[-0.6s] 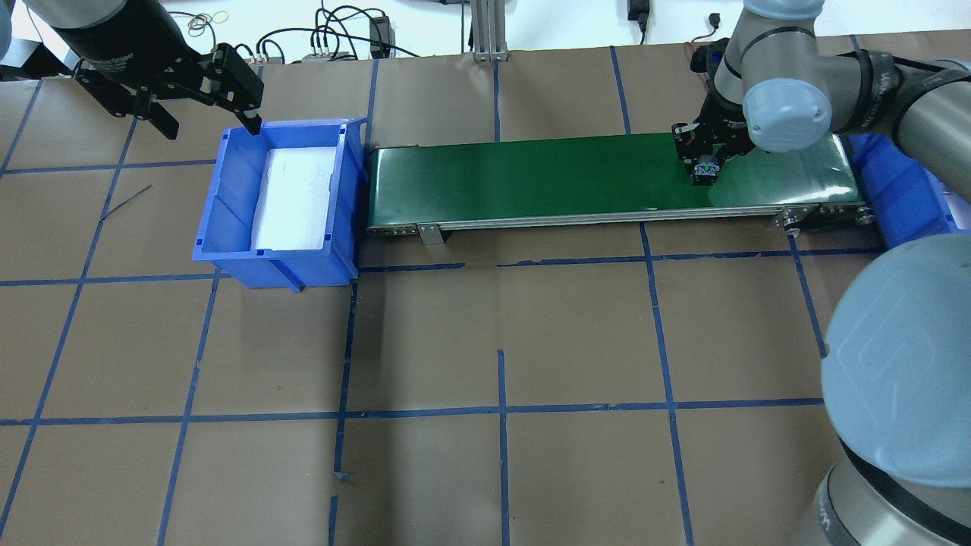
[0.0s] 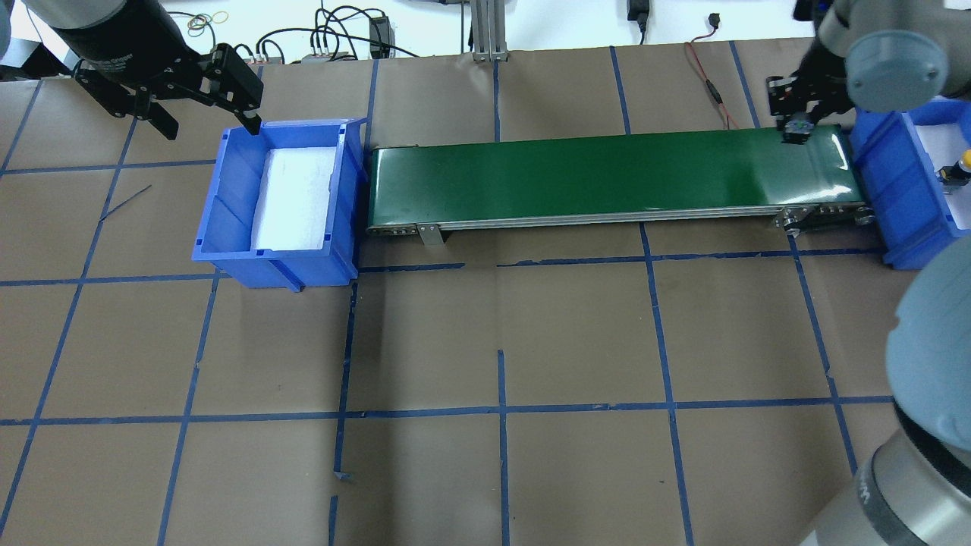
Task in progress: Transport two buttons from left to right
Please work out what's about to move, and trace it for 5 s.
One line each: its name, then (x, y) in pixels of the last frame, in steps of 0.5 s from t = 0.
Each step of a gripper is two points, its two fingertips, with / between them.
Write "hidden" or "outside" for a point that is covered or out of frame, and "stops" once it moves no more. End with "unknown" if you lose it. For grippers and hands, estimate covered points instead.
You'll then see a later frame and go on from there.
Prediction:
black push button with red cap: (797, 127) (863, 133) (929, 138) (963, 141) hidden hidden hidden hidden hidden hidden hidden
robot's right gripper: (786, 123)/(812, 123) (928, 117)/(957, 118) (954, 141)/outside (953, 159)/outside (947, 162)/outside outside outside outside (818, 100)/(912, 106) (693, 125)/(778, 128) (682, 121)/(767, 125)

